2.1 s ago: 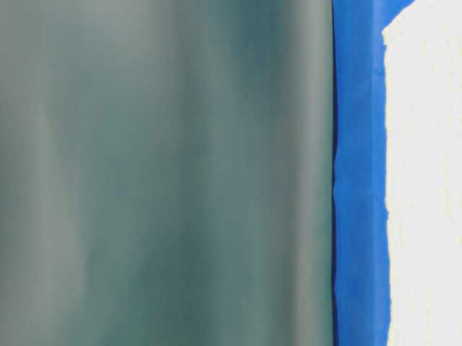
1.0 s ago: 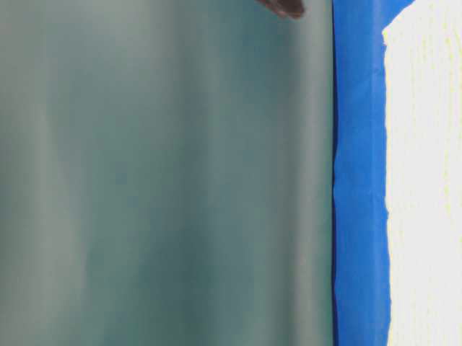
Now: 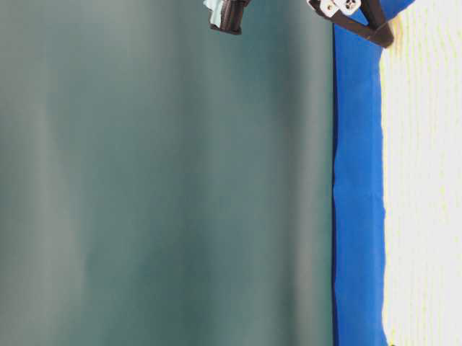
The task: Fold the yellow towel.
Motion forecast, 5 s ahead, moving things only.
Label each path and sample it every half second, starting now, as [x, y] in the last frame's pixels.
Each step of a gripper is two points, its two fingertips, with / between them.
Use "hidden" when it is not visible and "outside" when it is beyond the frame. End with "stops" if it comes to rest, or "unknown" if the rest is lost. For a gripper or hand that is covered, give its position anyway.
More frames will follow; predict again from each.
yellow checked towel: [425, 179] [415, 178] [404, 177] [421, 163] [438, 149] [450, 148] [455, 162] [455, 169] stops
right gripper: [391, 44]/[388, 45] [369, 41]/[367, 43] [348, 39]/[345, 41] outside outside outside outside outside outside [417, 2]/[411, 2] outside

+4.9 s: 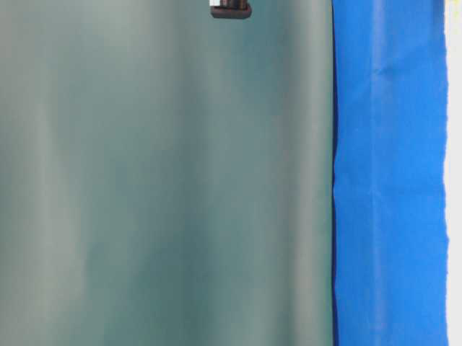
yellow checked towel: [455, 169] [453, 167] [422, 172] [406, 184] [389, 197] [378, 153] [370, 72] [373, 60] [397, 108] [408, 155] [408, 159]
right gripper: outside outside outside outside [287, 88]/[284, 91] [283, 97]/[280, 100] [276, 113]/[274, 115] [270, 112]/[268, 115] [275, 143]/[272, 146] [291, 174]/[288, 177] [310, 183]/[306, 186]
left gripper: outside outside outside outside [336, 310]/[328, 303] [325, 204]/[318, 199] [308, 32]/[301, 31] [321, 0]/[314, 0] [367, 62]/[357, 58] [429, 150]/[416, 141] [460, 180]/[445, 171]

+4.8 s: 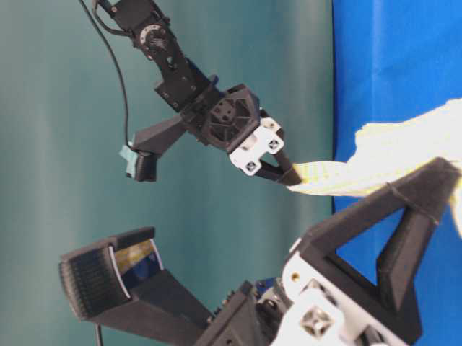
yellow checked towel: [408, 157] [409, 163] [413, 187] [413, 187] [413, 187] [413, 187] [413, 187] [411, 188] [408, 188] stops
right gripper: [300, 181]/[297, 184] [326, 186]/[320, 190] [276, 173]/[271, 175] [252, 99]/[246, 103] [266, 91]/[257, 97] [310, 114]/[303, 119] [354, 138]/[350, 142] [366, 147]/[362, 151] [356, 147]/[352, 151] [345, 148]/[342, 151] [345, 141]/[341, 145]
left gripper: [458, 169]/[445, 160] [461, 196]/[445, 189] [410, 287]/[381, 261] [335, 285]/[324, 275] [324, 288]/[313, 279] [346, 263]/[338, 255] [369, 237]/[363, 231] [372, 230]/[367, 225] [364, 235]/[359, 231] [355, 240]/[350, 236] [360, 244]/[355, 239]

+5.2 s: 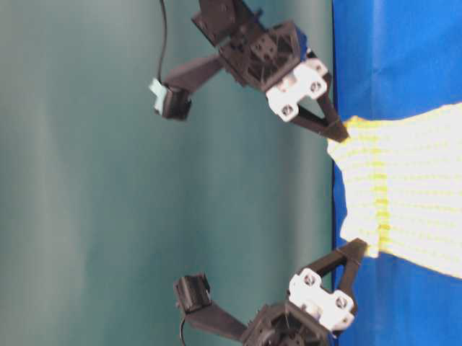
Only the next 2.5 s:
yellow checked towel: [406, 187] [411, 183] [425, 179] [442, 177] [444, 186] [444, 186]
right gripper: [347, 137]/[344, 141] [377, 110]/[372, 115] [412, 92]/[406, 97] [444, 85]/[437, 91] [461, 78]/[460, 86] outside
left gripper: [366, 244]/[360, 240] [402, 266]/[393, 260] [437, 290]/[428, 282] [461, 311]/[457, 305] outside outside

